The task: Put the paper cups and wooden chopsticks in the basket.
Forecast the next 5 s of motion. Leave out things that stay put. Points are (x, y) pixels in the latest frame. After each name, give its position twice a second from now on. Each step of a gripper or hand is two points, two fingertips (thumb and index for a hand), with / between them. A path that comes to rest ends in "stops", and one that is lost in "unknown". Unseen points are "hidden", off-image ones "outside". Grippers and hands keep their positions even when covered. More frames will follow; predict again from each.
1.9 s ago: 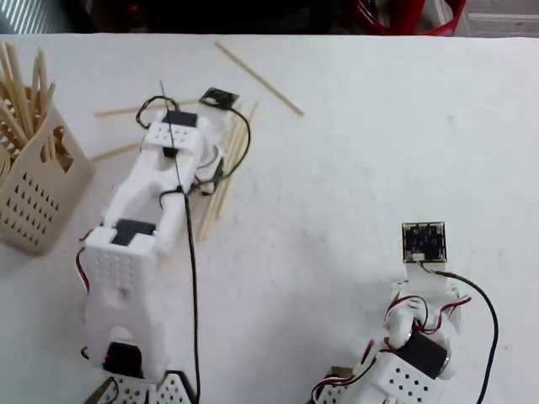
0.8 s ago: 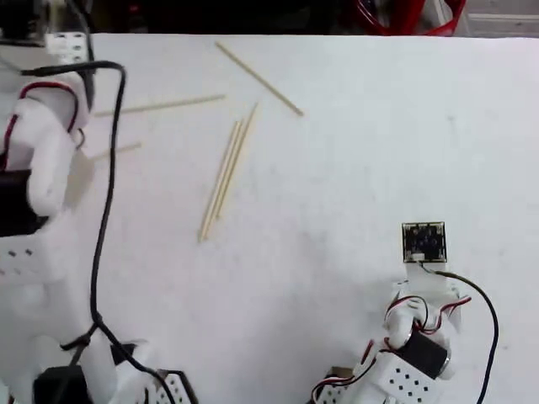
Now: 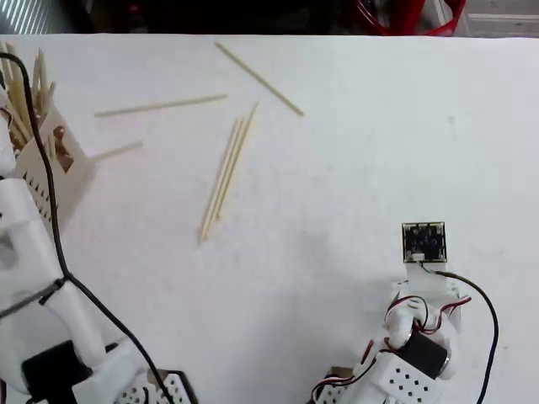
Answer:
wooden chopstick: (12, 109) (12, 102) (12, 94) (13, 94) stops
wooden chopstick: (218, 182) (218, 182) (218, 182) (218, 182) (218, 182) (218, 182) (219, 181) (218, 179) (210, 176) (206, 174) (209, 171)
wooden chopstick: (223, 179) (223, 179) (223, 179) (223, 179) (223, 179) (223, 179) (224, 179) (222, 177) (215, 175) (211, 172) (214, 169)
wooden chopstick: (236, 161) (236, 161) (236, 161) (236, 161) (236, 161) (236, 161) (236, 161) (233, 160) (227, 160) (224, 159) (235, 161)
left gripper: (0, 67)/(0, 66) (0, 72)/(0, 69) (0, 76)/(0, 72) (0, 76)/(0, 67) (3, 81)/(35, 76) (174, 152)/(196, 156) (216, 167)/(233, 173) (216, 169)/(230, 174) (210, 167)/(223, 172) (206, 166)/(218, 171) (209, 168)/(218, 172)

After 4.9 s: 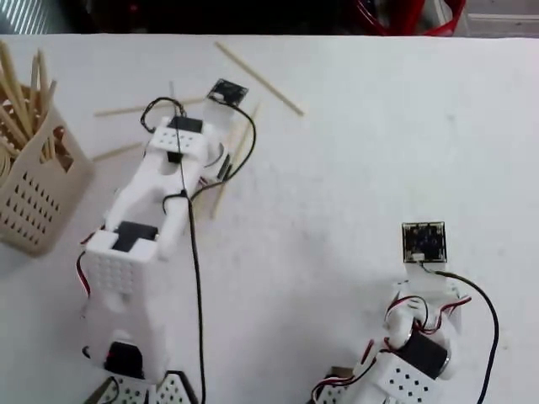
wooden chopstick: (211, 173) (205, 161) (200, 141) (196, 120) (154, 87) hidden (17, 103) (17, 103) (22, 99) hidden (24, 99)
wooden chopstick: (215, 172) (209, 160) (204, 140) (200, 120) (158, 87) hidden (13, 109) (13, 109) (19, 103) hidden (20, 104)
left gripper: (210, 170)/(220, 174) (204, 160)/(212, 163) (198, 139)/(206, 142) (194, 120)/(203, 123) (148, 96)/(158, 98) (27, 34)/(31, 33) (0, 58)/(0, 56) (0, 74)/(0, 70) (10, 85)/(17, 77) (72, 79)/(104, 79) (148, 102)/(168, 108)

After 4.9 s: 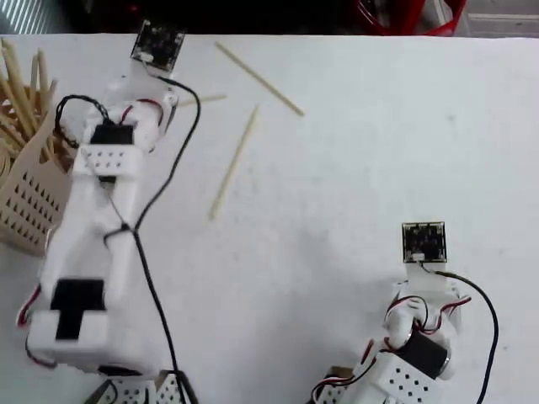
wooden chopstick: (17, 97) (17, 97) (17, 97) (17, 97) (17, 97) (17, 97) (17, 97) (20, 98) (32, 110) (39, 117) (39, 117)
wooden chopstick: (24, 99) (24, 99) (24, 99) (24, 99) (24, 99) (24, 99) (24, 99) (26, 100) (30, 113) (32, 121) (32, 121)
wooden chopstick: (20, 104) (20, 104) (20, 104) (20, 104) (20, 104) (20, 104) (20, 104) (23, 105) (26, 118) (28, 125) (28, 125)
beige plastic basket: (25, 173) (25, 173) (25, 173) (25, 173) (25, 173) (25, 173) (25, 173) (28, 171) (40, 173) (47, 175) (47, 175)
left gripper: (150, 99)/(171, 104) (140, 113)/(157, 121) (131, 127)/(143, 138) (121, 141)/(129, 155) (125, 141)/(133, 155) (126, 141)/(133, 155) (123, 143)/(130, 155) (130, 144)/(133, 150) (152, 141)/(156, 147) (168, 134)/(176, 143) (194, 133)/(209, 144)

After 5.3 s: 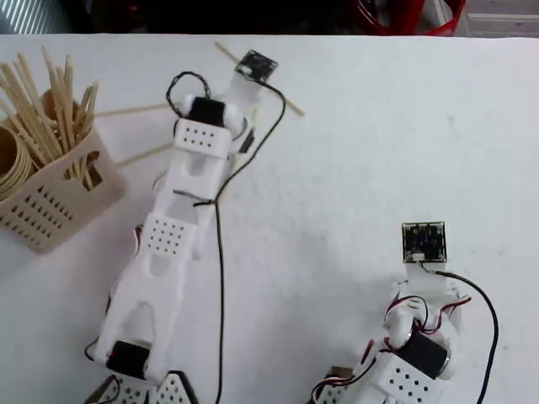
wooden chopstick: (234, 162) (238, 165) (242, 164) hidden hidden hidden hidden hidden hidden hidden (34, 111)
left gripper: (229, 142)/(245, 150) (230, 151)/(244, 158) (240, 155)/(248, 159) (237, 135)/(244, 138) (225, 99)/(233, 103) (173, 72)/(180, 74) (95, 50)/(98, 51) (16, 29)/(16, 27) (0, 38)/(1, 36) (0, 53)/(2, 52) (0, 69)/(3, 68)

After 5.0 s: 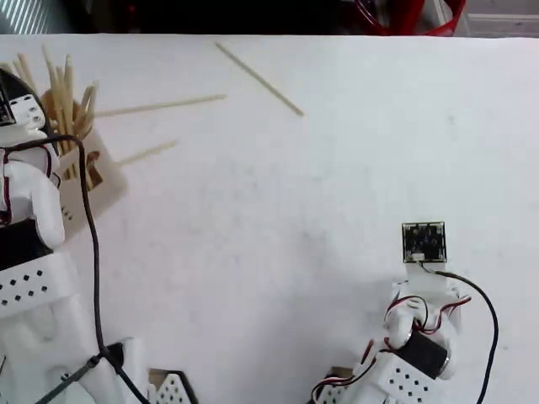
left gripper: (0, 69)/(3, 68) (29, 75)/(43, 74) (58, 81)/(84, 80) (101, 90)/(125, 93) (147, 99)/(166, 107) (167, 105)/(184, 115) (170, 110)/(187, 120) (171, 104)/(190, 111) (172, 103)/(191, 109) (171, 95)/(190, 100) (160, 99)/(179, 104)
human hand: outside outside outside outside (25, 402)/(3, 384) (37, 402)/(19, 385) (57, 402)/(44, 388) (77, 401)/(61, 389) outside (50, 397)/(40, 376) (52, 402)/(53, 395)

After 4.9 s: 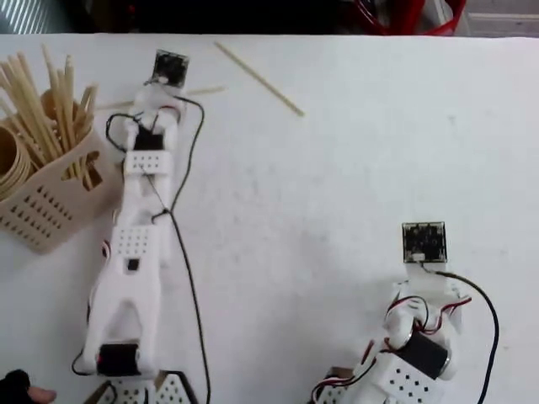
left gripper: (160, 98)/(179, 102) (160, 107)/(179, 113) (158, 104)/(177, 109) (157, 100)/(177, 104) (161, 95)/(181, 100) (165, 90)/(185, 95) (169, 101)/(186, 109) (171, 121)/(186, 132) (158, 88)/(176, 98) (161, 106)/(177, 117) (172, 105)/(189, 117)
human hand: (52, 402)/(53, 395) outside outside (39, 402)/(35, 396) (42, 393)/(31, 379) (44, 384)/(28, 362) outside outside (40, 385)/(24, 364) outside outside

